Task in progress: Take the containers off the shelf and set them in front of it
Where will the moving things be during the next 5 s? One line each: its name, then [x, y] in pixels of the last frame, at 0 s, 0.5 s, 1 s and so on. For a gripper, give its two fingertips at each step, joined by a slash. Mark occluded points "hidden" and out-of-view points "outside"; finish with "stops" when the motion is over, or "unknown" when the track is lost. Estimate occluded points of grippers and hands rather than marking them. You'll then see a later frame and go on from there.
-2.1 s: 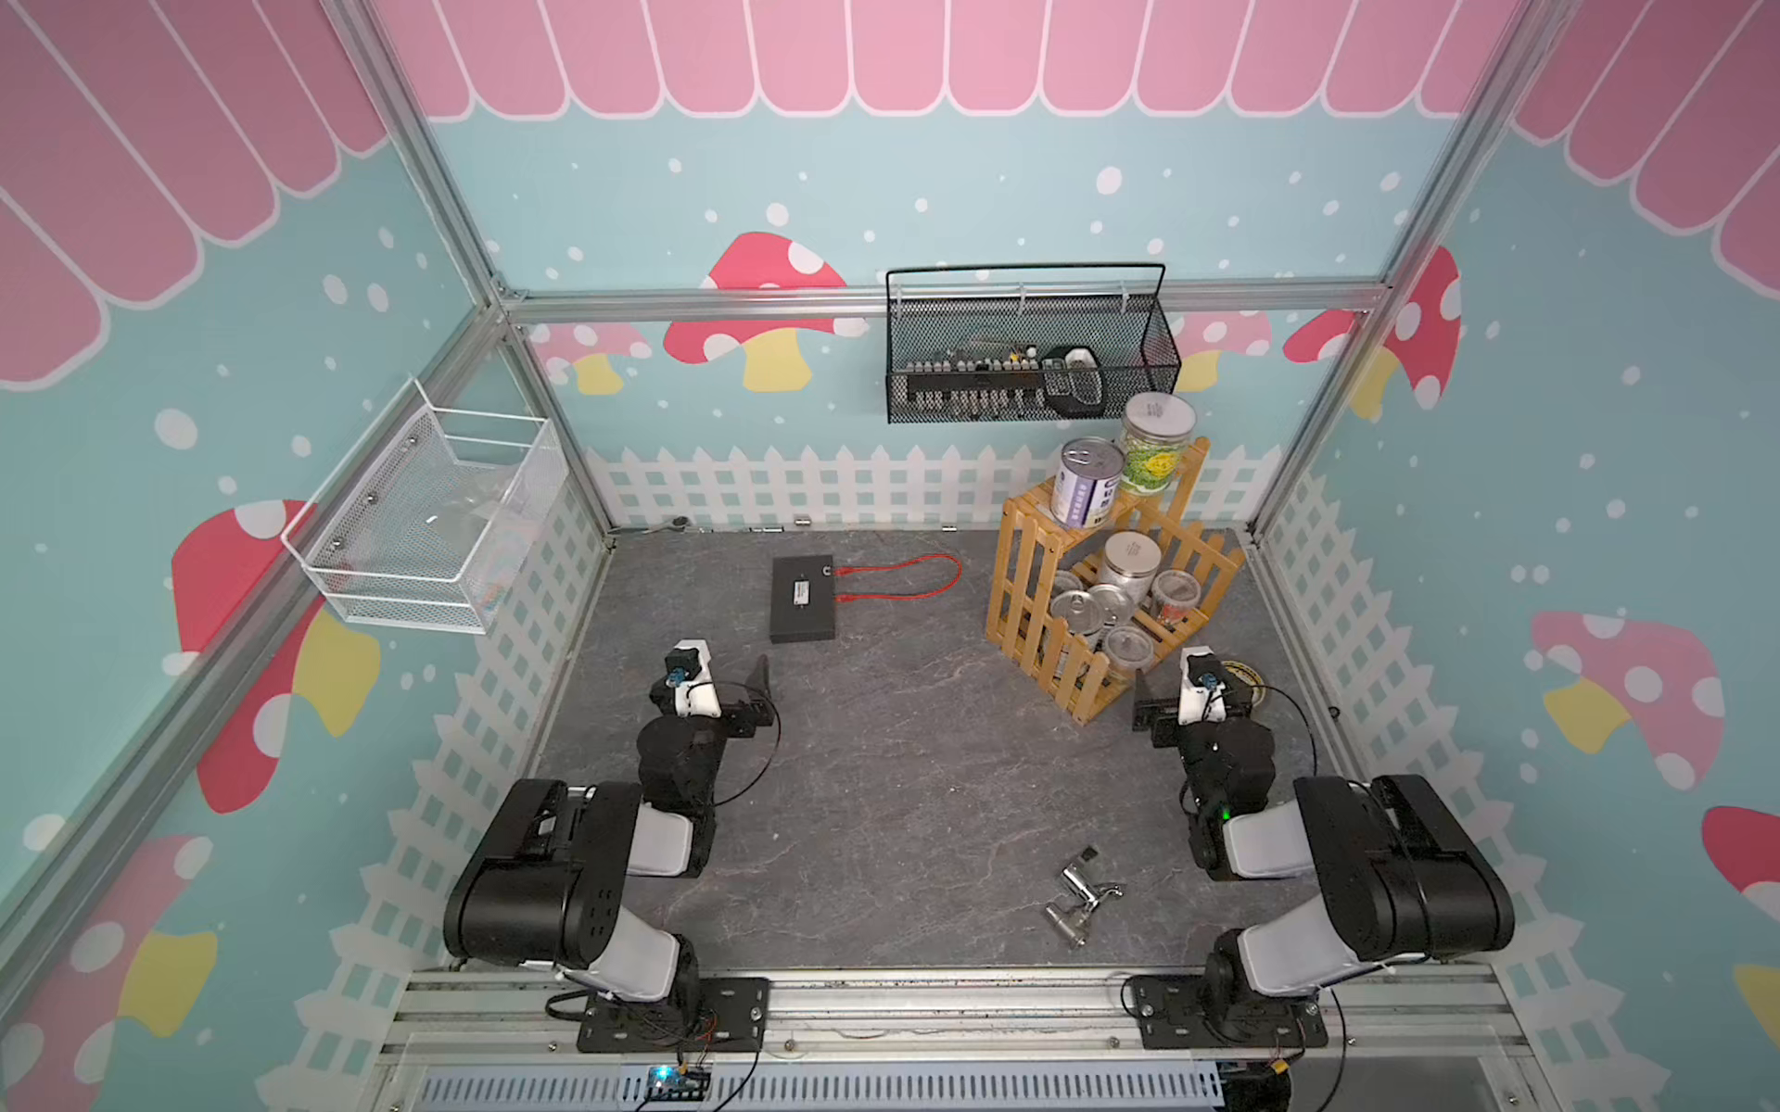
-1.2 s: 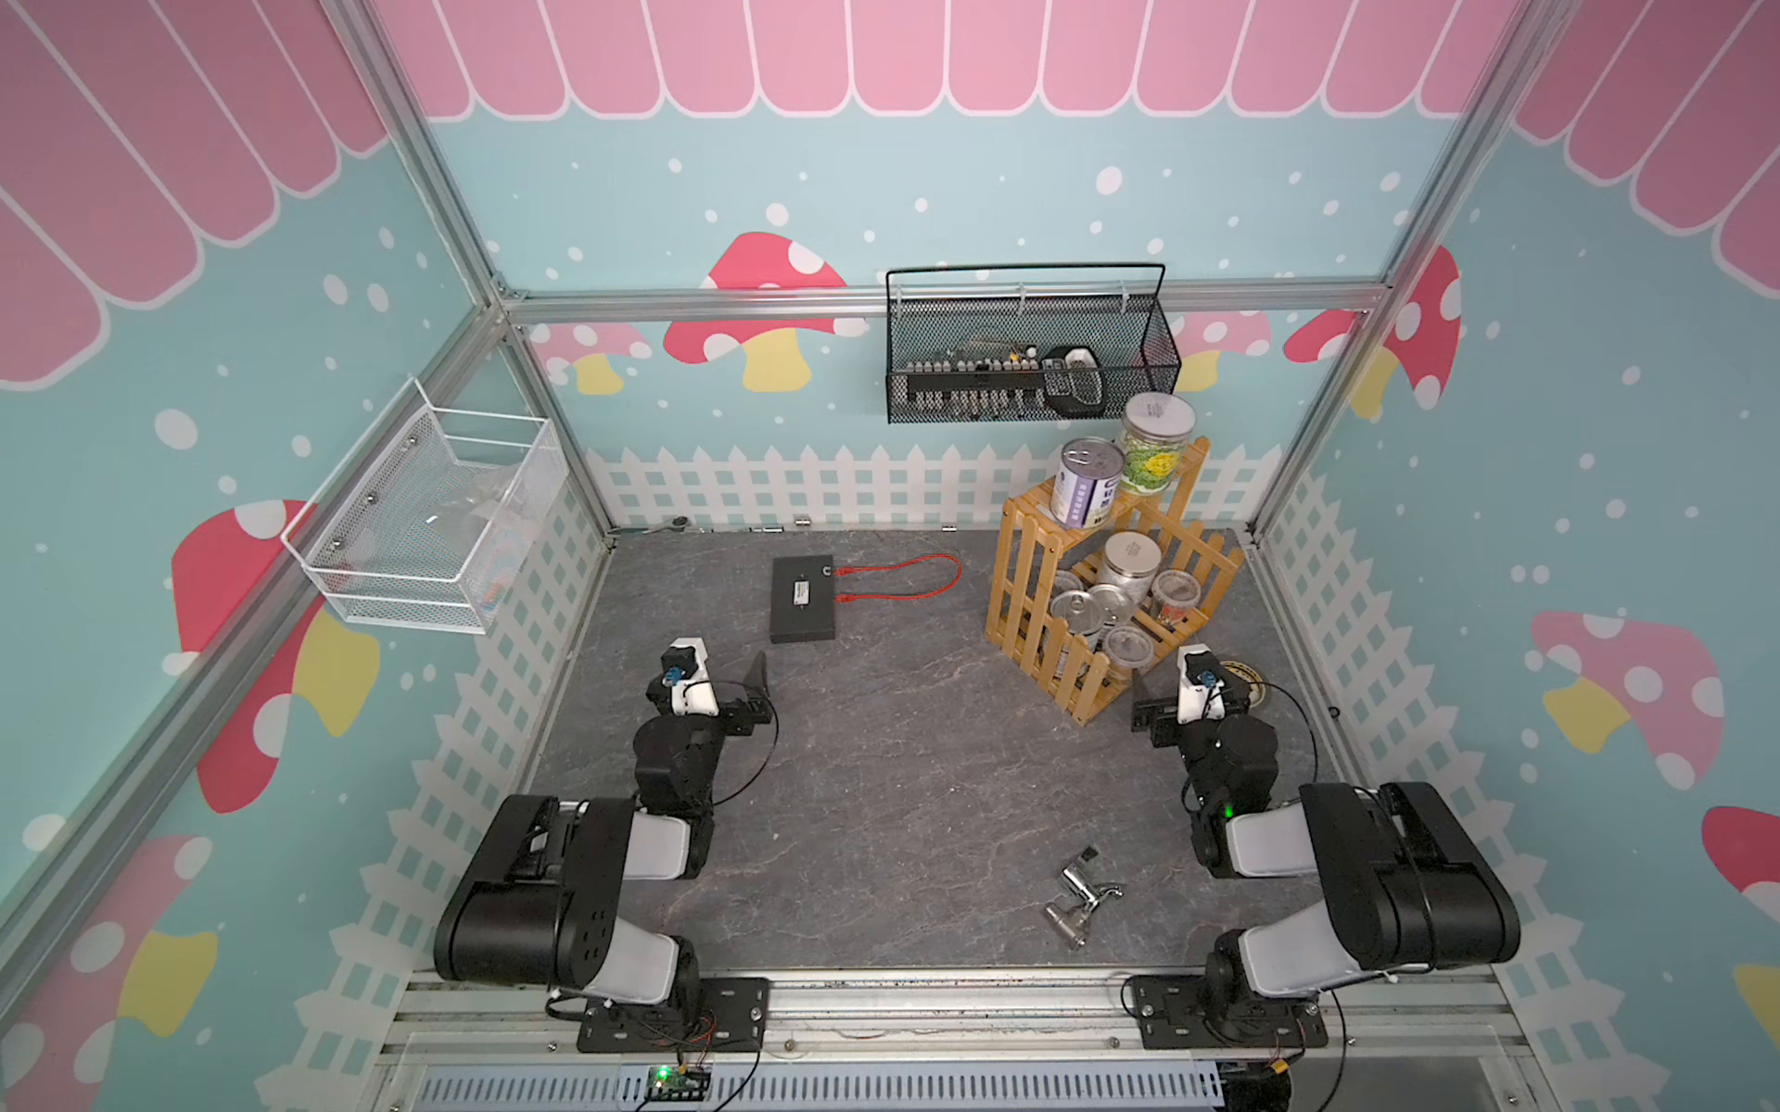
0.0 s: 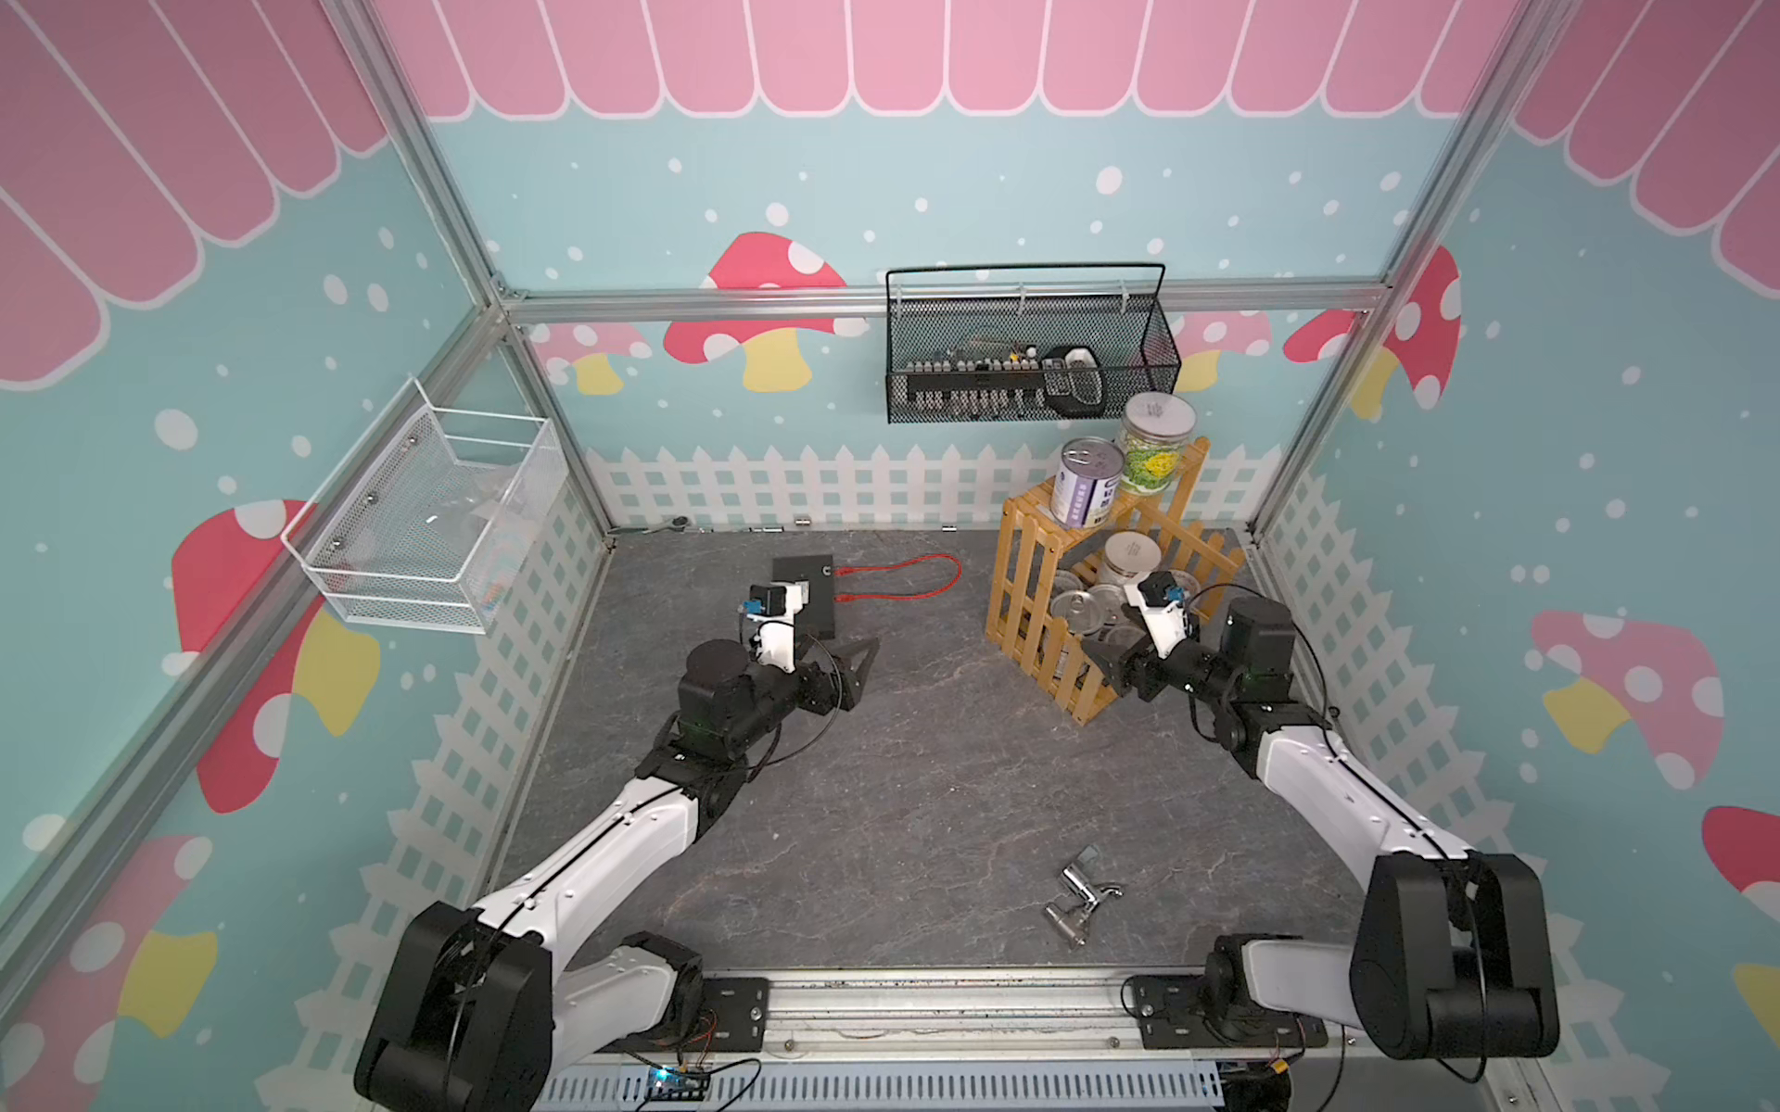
wooden two-tier shelf: [1104, 578] [1104, 578] [1102, 578] [1094, 593] [1080, 608] [1057, 615] [1041, 620] [1012, 623] [979, 620] stops
purple-label tin can: [1085, 484] [1085, 484] [1082, 484] [1070, 501] [1050, 514] [1014, 516] [986, 525] [951, 523] [921, 514] stops
green-label jar with pale lid: [1151, 442] [1151, 442] [1148, 443] [1141, 460] [1129, 481] [1102, 495] [1083, 516] [1049, 523] [1012, 509] stops
silver tin can: [1079, 628] [1079, 628] [1077, 630] [1064, 641] [1039, 658] [993, 666] [954, 678] [926, 670] [898, 664] stops
small silver-lidded container: [1065, 589] [1065, 589] [1064, 592] [1054, 607] [1037, 621] [1007, 627] [989, 639] [965, 637] [940, 631] stops
short pull-tab can: [1107, 609] [1107, 609] [1105, 611] [1099, 620] hidden [1050, 661] [1022, 680] [993, 681] [965, 673] stops
white-lidded jar: [1126, 564] [1126, 564] [1125, 564] [1117, 580] [1111, 601] [1091, 621] [1075, 646] [1049, 653] [1021, 642] stops
small clear tub with tan contents: [1126, 651] hidden hidden hidden hidden hidden [1007, 720] [968, 717] [946, 714] [946, 714] hidden
small clear tub with red contents: [1174, 595] [1174, 595] [1170, 595] [1164, 612] [1155, 639] [1129, 666] [1106, 696] [1071, 709] [1043, 692] stops
robot's left gripper: [819, 629]/[876, 643] [841, 639]/[895, 654] [841, 640]/[895, 655] [840, 642]/[895, 657] [839, 644]/[894, 658] [827, 638]/[884, 651] [805, 636]/[864, 644] [782, 634]/[843, 638] [751, 634]/[813, 632] stops
robot's right gripper: [1082, 643]/[1121, 611] [1076, 655]/[1091, 642] [1079, 650]/[1085, 645] [1068, 672]/[1072, 669] [1034, 690]/[1039, 687] [978, 686]/[984, 685] [928, 687]/[934, 687] [885, 676]/[891, 677] [862, 673]/[867, 673] [852, 677]/[880, 680] [870, 667]/[917, 673]

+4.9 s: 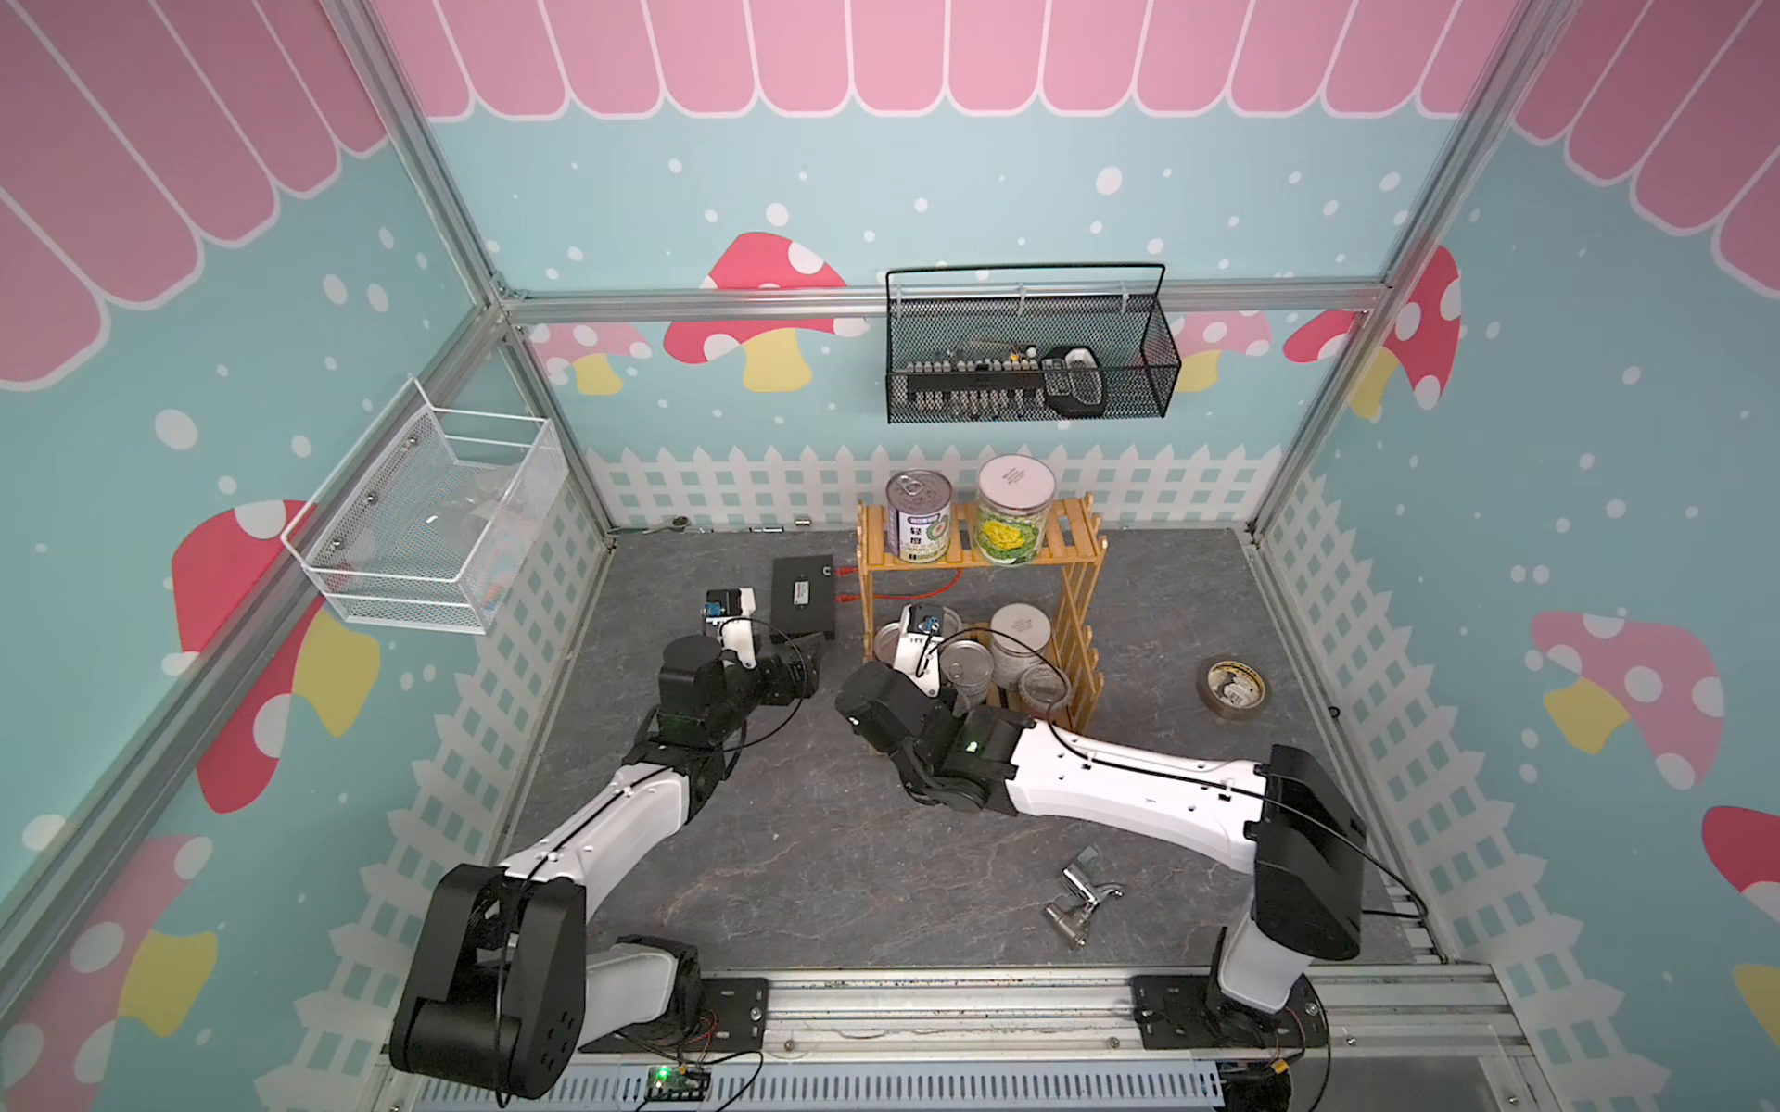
wooden two-tier shelf: [979, 620] [979, 620] [979, 620] [979, 620] [979, 620] [979, 620] [965, 611] [951, 598] stops
purple-label tin can: [921, 514] [921, 514] [921, 514] [921, 514] [921, 514] [921, 514] [904, 503] [890, 489] stops
green-label jar with pale lid: [1012, 509] [1012, 509] [1012, 509] [1012, 509] [1012, 509] [1012, 509] [996, 499] [980, 486] stops
silver tin can: [898, 664] [898, 664] [898, 664] [898, 664] [898, 664] [898, 664] [887, 653] [875, 638] stops
small silver-lidded container: [940, 631] [940, 631] [940, 631] [940, 631] [940, 631] [940, 631] [928, 622] [917, 609] stops
short pull-tab can: [965, 673] [965, 673] [965, 673] [965, 673] [965, 673] [965, 673] [954, 661] [940, 648] stops
white-lidded jar: [1021, 642] [1021, 642] [1021, 642] [1021, 642] [1021, 642] [1021, 642] [1007, 633] [993, 620] stops
small clear tub with tan contents: hidden [946, 714] [946, 714] [946, 714] [946, 714] [946, 714] [929, 701] [915, 685] stops
small clear tub with red contents: [1043, 692] hidden [1043, 692] [1043, 692] [1043, 692] [1043, 692] [1029, 683] [1015, 668] stops
robot's left gripper: [762, 639]/[822, 639] [807, 604]/[870, 620] [828, 534]/[893, 568] [824, 583]/[889, 608] [844, 665]/[901, 678] [862, 689]/[887, 692] [856, 680]/[866, 681] [836, 659]/[846, 659] [832, 649]/[841, 650] [831, 644]/[849, 645] [813, 612]/[860, 619]
robot's right gripper: [866, 667]/[908, 673] [899, 665]/[972, 646] [1003, 632]/[1072, 606] [1061, 666]/[1113, 659] [1078, 667]/[1107, 666] [1083, 671]/[1095, 671] [1072, 663]/[1079, 664] [1051, 645]/[1058, 645] [1044, 636]/[1052, 637] [1039, 638]/[1063, 638] [1046, 622]/[1096, 622]

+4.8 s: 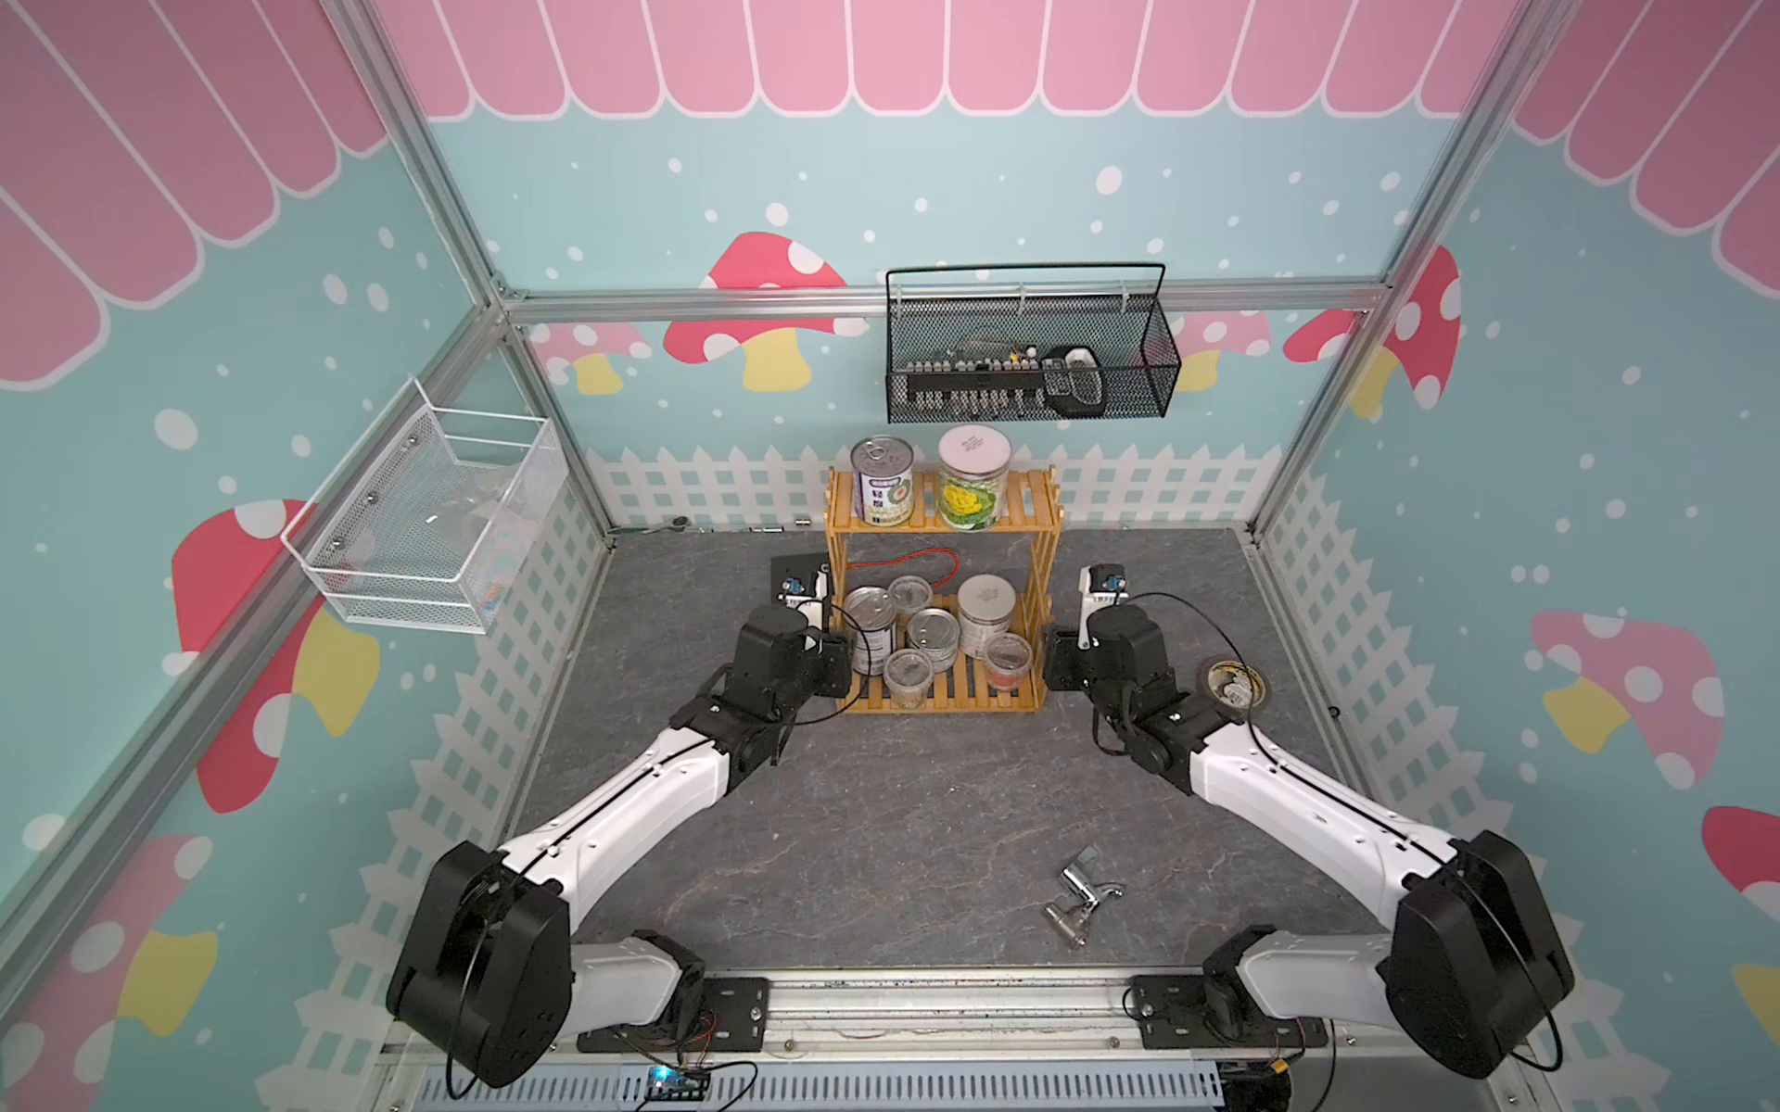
purple-label tin can: [882, 481] [882, 481] [882, 481] [882, 481] [878, 477] [873, 513] [871, 667] [845, 753] [820, 765] [812, 760] [808, 758]
robot's left gripper: [821, 633]/[855, 636] [819, 529]/[887, 549] [837, 488]/[902, 514] [850, 456]/[911, 482] [868, 456]/[911, 475] [859, 458]/[907, 480] [872, 633]/[921, 660] [828, 740]/[878, 753] [801, 747]/[851, 750] [795, 743]/[847, 742] [784, 741]/[847, 737]
robot's right gripper: [1043, 629]/[1080, 631] [1035, 619]/[1102, 603] [1035, 596]/[1103, 564] [1042, 592]/[1107, 558] [1042, 589]/[1105, 553] [1031, 601]/[1087, 557] [1020, 645]/[1064, 593] [997, 713]/[1032, 656] [977, 718]/[1015, 662] stops

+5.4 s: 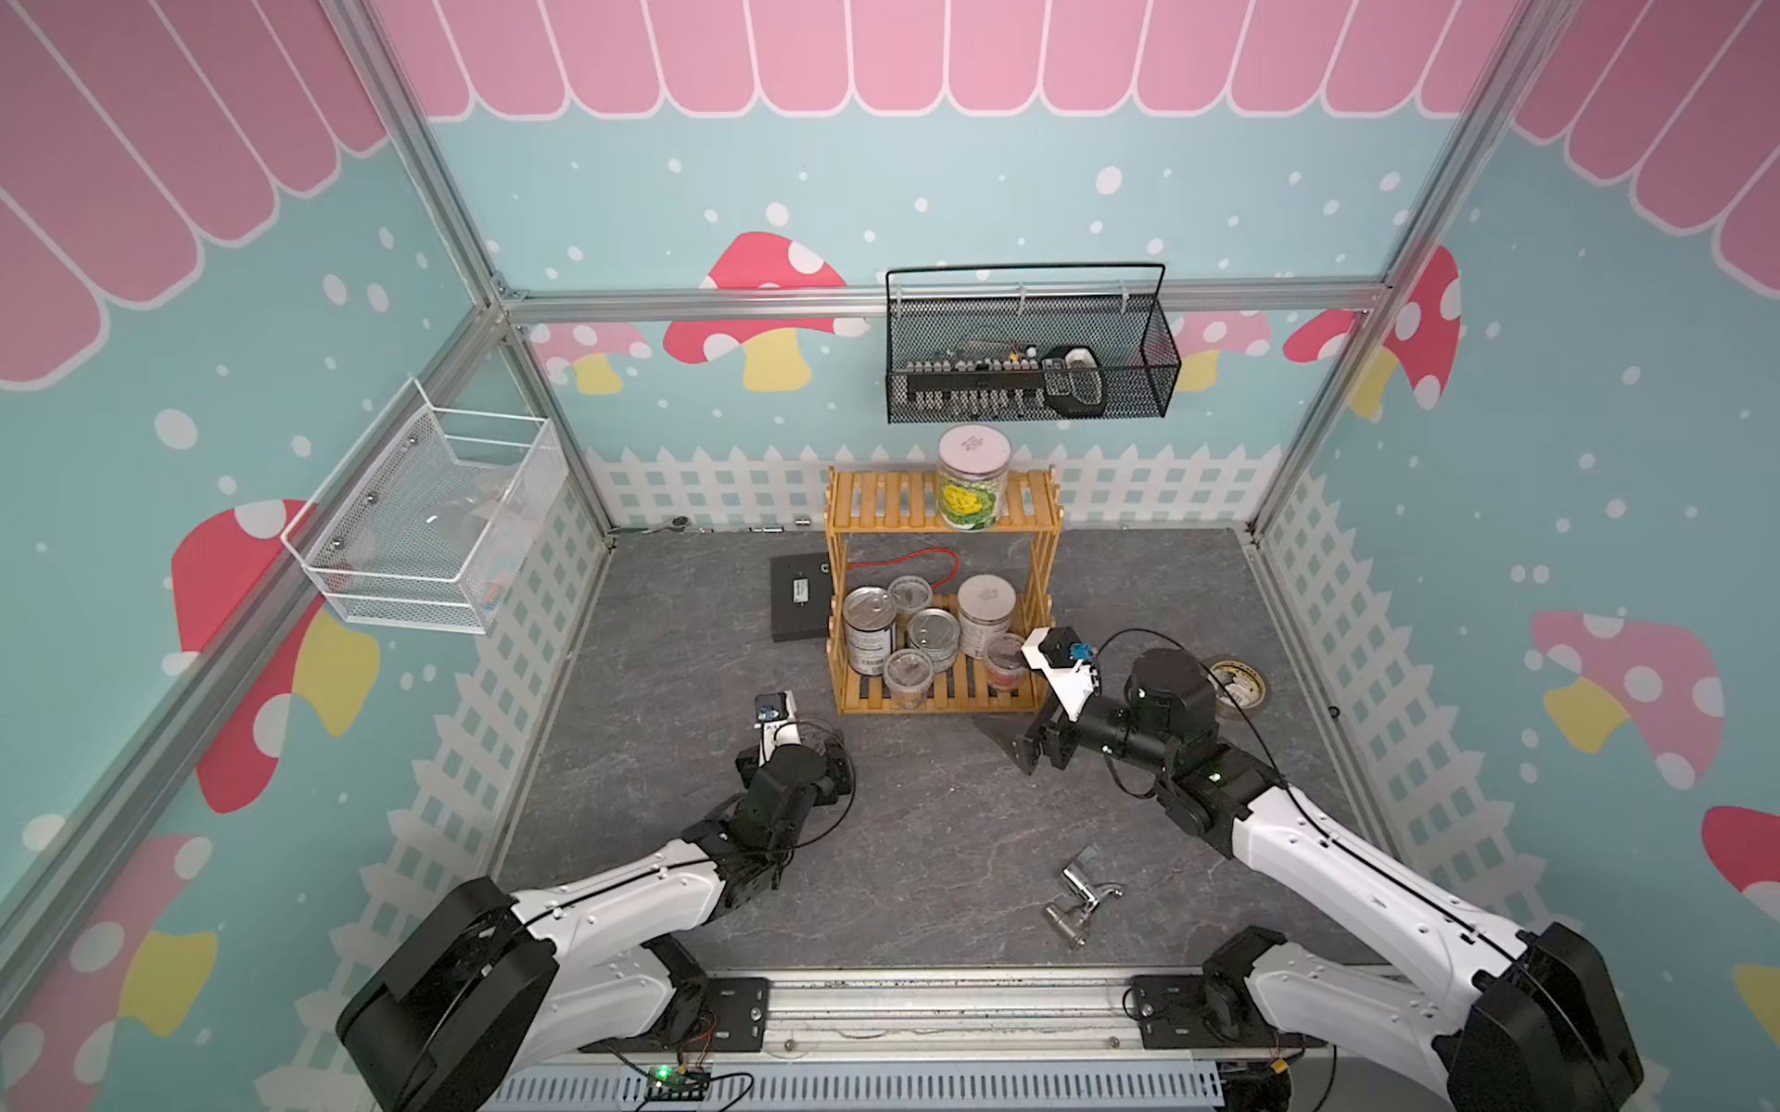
green-label jar with pale lid: [971, 478] [971, 478] [971, 478] [971, 478] [974, 475] [977, 472] [982, 496] [987, 539] [941, 666] [909, 743] [904, 745]
robot's left gripper: [778, 742]/[840, 735] [768, 742]/[834, 733] [825, 636]/[898, 657] [909, 483]/[978, 522] [938, 454]/[1004, 486] [945, 432]/[1011, 462] [952, 429]/[1007, 454] [961, 500]/[1019, 540] [904, 683]/[963, 716] [884, 711]/[943, 728] [875, 723]/[934, 737]
robot's right gripper: [975, 718]/[1015, 661] [975, 718]/[1015, 661] [993, 689]/[1041, 631] [1024, 670]/[1082, 621] [1037, 653]/[1098, 608] [1036, 640]/[1097, 596] [1036, 627]/[1097, 584] [1037, 630]/[1095, 584] [1033, 649]/[1086, 599] [1023, 671]/[1072, 622] [1022, 677]/[1070, 628]

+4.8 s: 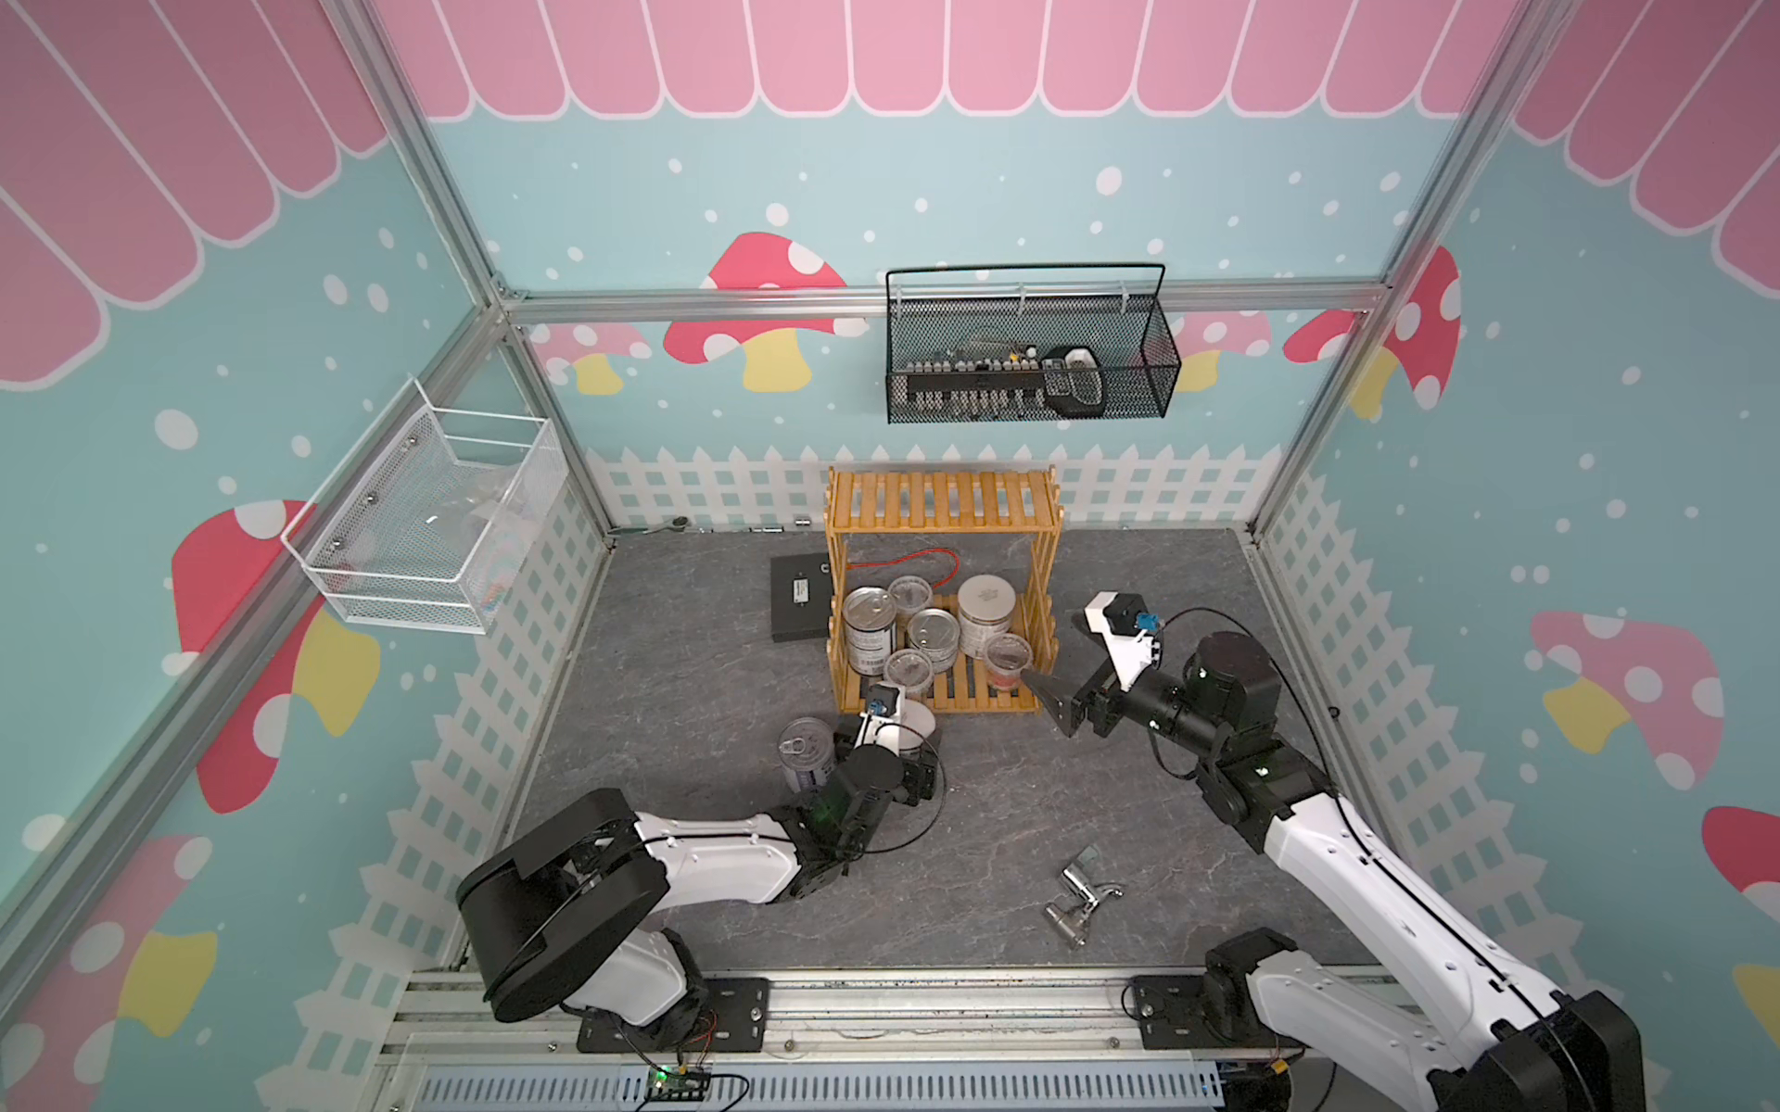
robot's left gripper: [879, 719]/[937, 733] [879, 722]/[937, 735] [871, 723]/[930, 735] [863, 727]/[932, 743] [861, 703]/[933, 720] [817, 639]/[890, 652] stops
robot's right gripper: [1023, 672]/[1071, 622] [1022, 677]/[1070, 627] [1025, 681]/[1073, 631] [1026, 682]/[1074, 630] [1014, 685]/[1060, 642] [944, 683]/[995, 650] [891, 660]/[949, 643] [875, 668]/[938, 658] [882, 671]/[941, 664] [889, 671]/[938, 666] [896, 664]/[942, 660]

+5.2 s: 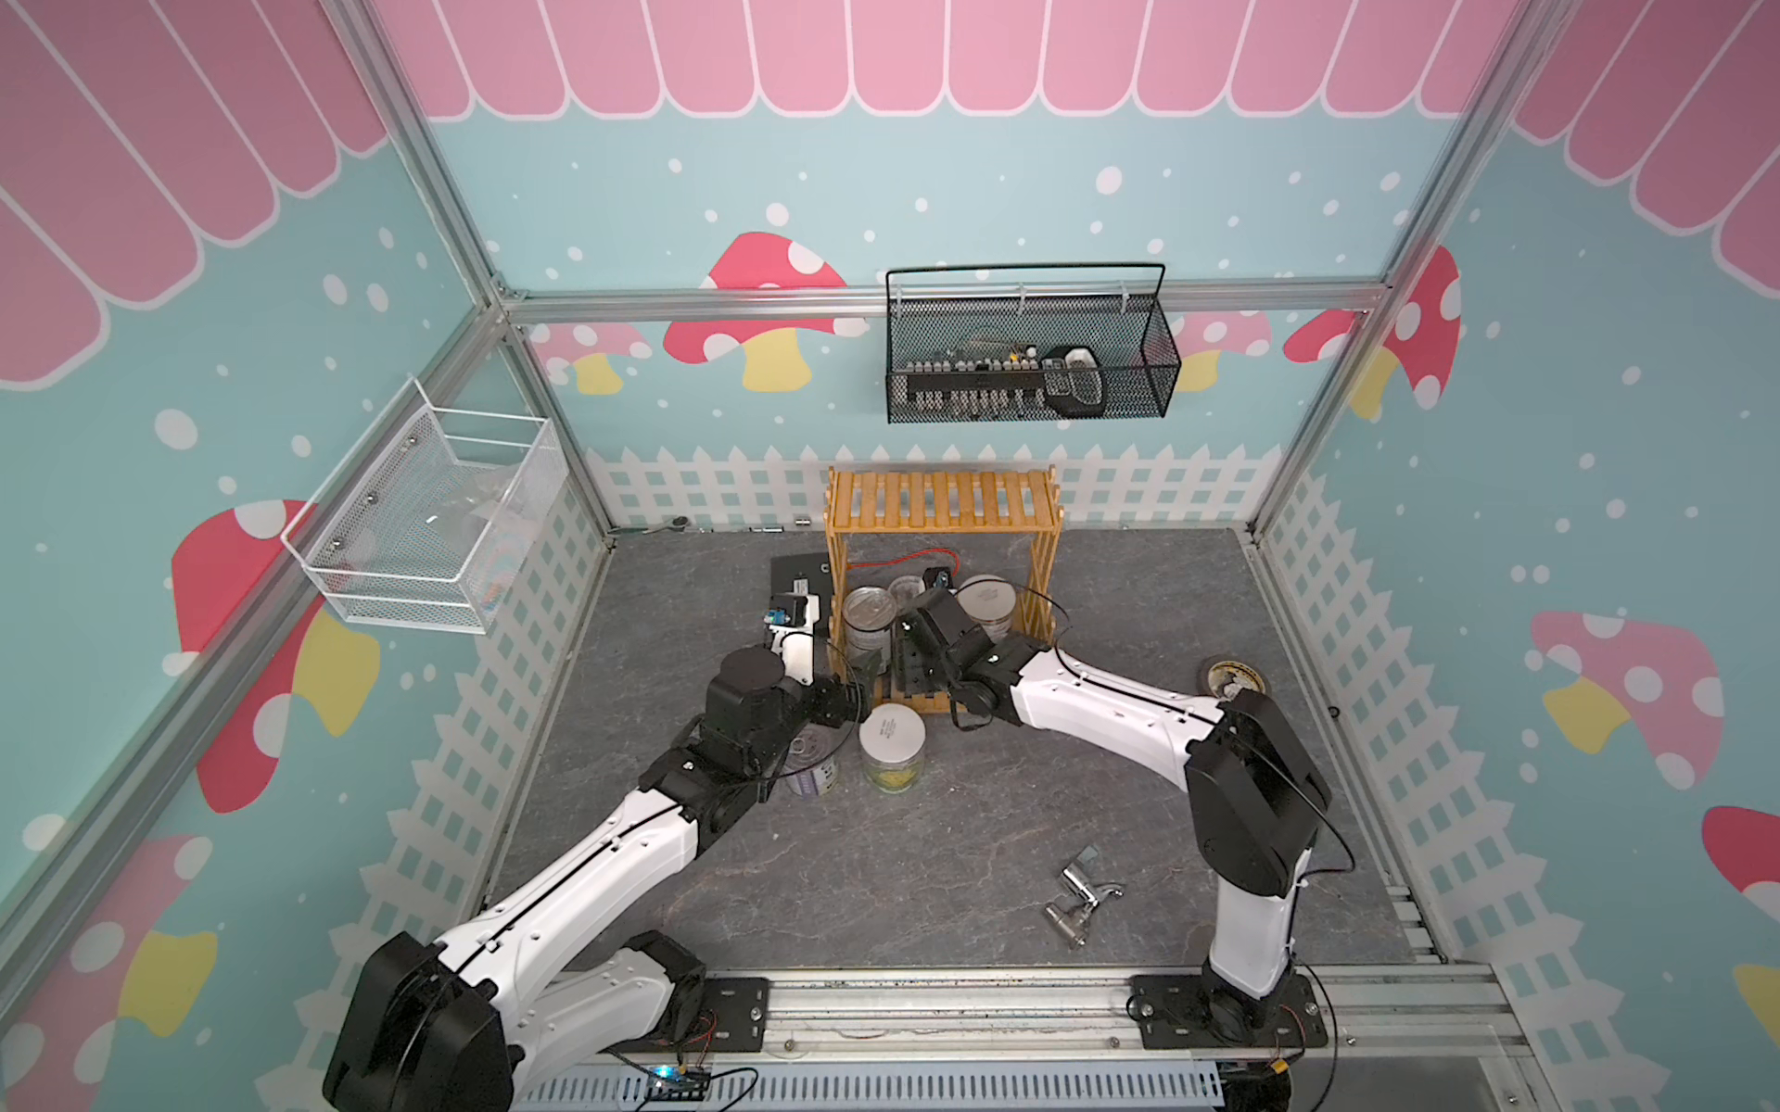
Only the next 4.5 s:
small clear tub with tan contents: [912, 667] [971, 692] [966, 725] [962, 751] stops
robot's right gripper: [901, 655]/[949, 651] [949, 683]/[998, 671] [951, 752]/[995, 735] [940, 756]/[984, 738] [935, 760]/[993, 737] [940, 715]/[1007, 697] [944, 688]/[1011, 696] [957, 673]/[1021, 693] [974, 664]/[1036, 688] [976, 651]/[1034, 675]

